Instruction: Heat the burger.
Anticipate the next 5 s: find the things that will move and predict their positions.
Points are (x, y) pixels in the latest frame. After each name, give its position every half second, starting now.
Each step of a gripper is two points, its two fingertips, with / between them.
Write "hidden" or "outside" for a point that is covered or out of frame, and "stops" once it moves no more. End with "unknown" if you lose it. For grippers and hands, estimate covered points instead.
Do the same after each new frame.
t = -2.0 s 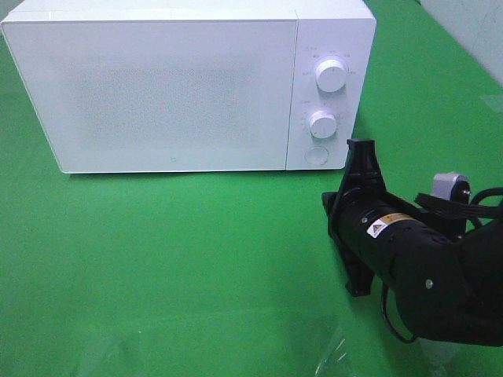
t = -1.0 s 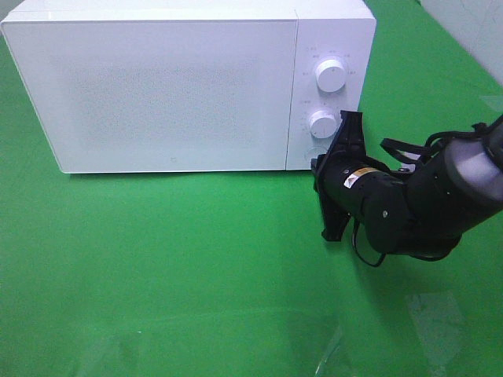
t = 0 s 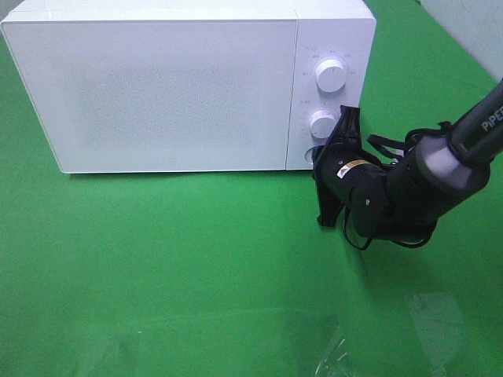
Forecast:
white microwave door: (159, 96) (159, 96) (159, 96) (143, 127) (113, 159) (88, 177) stops
right gripper: (317, 152)/(316, 158) (317, 152)/(316, 158) (316, 152)/(315, 158) (314, 151)/(314, 157) (314, 151)/(313, 157) (318, 153)/(318, 159) (322, 162)/(322, 168) (312, 180)/(319, 185) (311, 194)/(322, 205) (323, 189)/(324, 218) (301, 157)/(302, 188)

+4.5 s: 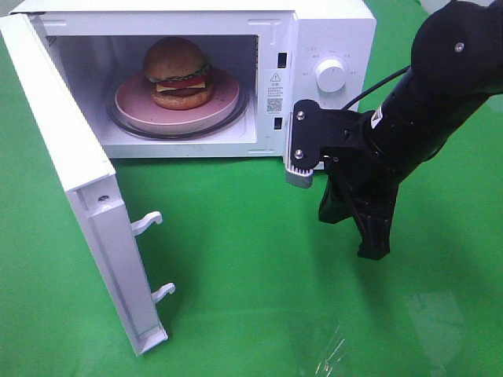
right gripper: (324, 188)/(325, 218) (300, 155)/(300, 186) (275, 121)/(275, 153) (242, 114)/(241, 148) (218, 114)/(216, 149) (204, 113)/(202, 147) (198, 113)/(197, 147) (196, 113)/(195, 147) (194, 115)/(192, 149) (189, 118)/(187, 153) (182, 122)/(180, 145)

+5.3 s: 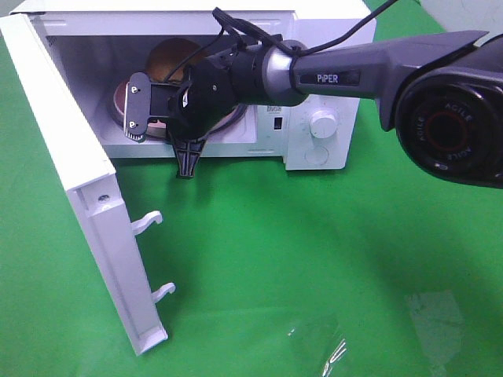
pink plate: (177, 101) (187, 102) (193, 103) (190, 107) (187, 110) (184, 115) (189, 126) (200, 141) (222, 146) (250, 147) (291, 155)
burger: (180, 75) (190, 75) (195, 77) (192, 81) (188, 81) (184, 84) (185, 95) (195, 108) (219, 111) (247, 109) (286, 113)
right gripper: (177, 125)/(176, 137) (185, 124)/(185, 134) (193, 127)/(192, 135) (199, 133)/(199, 142) (203, 136)/(204, 145) (206, 140)/(208, 148) (218, 152)/(221, 161) (240, 166)/(242, 175) (269, 172)/(272, 182) (303, 177)/(305, 187) (346, 188)/(349, 200)

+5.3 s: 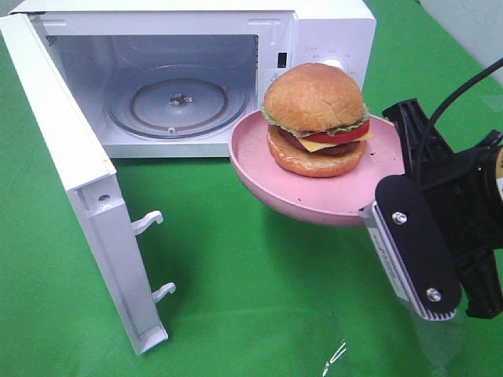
pink plate: (324, 164) (382, 165) (434, 164) (471, 162) (487, 163) (497, 167) hidden hidden hidden (501, 284) (493, 278)
burger: (317, 120) (377, 120) (433, 119) (479, 128) (498, 143) hidden hidden hidden hidden hidden hidden
right gripper: (380, 199)/(383, 212) (428, 215)/(430, 238) (474, 216)/(471, 239) (501, 217)/(496, 240) outside outside outside (501, 236)/(501, 259) (498, 251)/(494, 268) (491, 270)/(485, 283) (484, 284)/(478, 297)

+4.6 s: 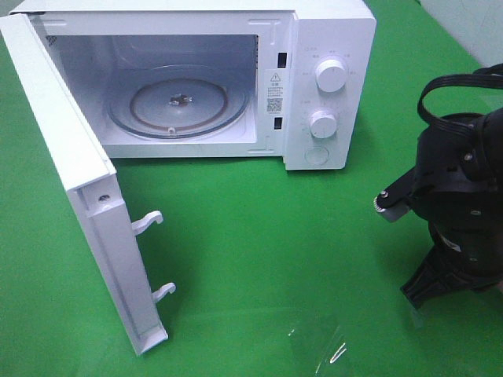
pink plate: (501, 284) (491, 277) (483, 271) stops
right gripper: (490, 273)/(483, 286) (483, 287)/(476, 299) (477, 299)/(471, 312) (471, 276)/(446, 303) (461, 247)/(428, 273) (456, 229)/(418, 255) outside outside outside outside outside

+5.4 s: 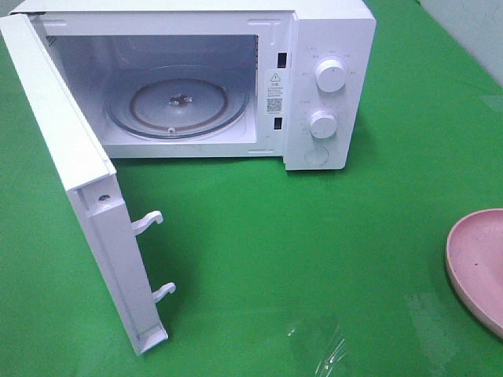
white microwave door: (88, 177) (88, 177) (88, 177) (88, 177) (88, 177) (88, 177) (88, 177) (107, 164) (126, 145) (139, 126) (151, 107)
left gripper: outside outside outside outside outside outside (24, 167)/(26, 203) (67, 169)/(77, 203) (115, 161)/(133, 191) (156, 138)/(178, 162) (198, 115)/(223, 134)

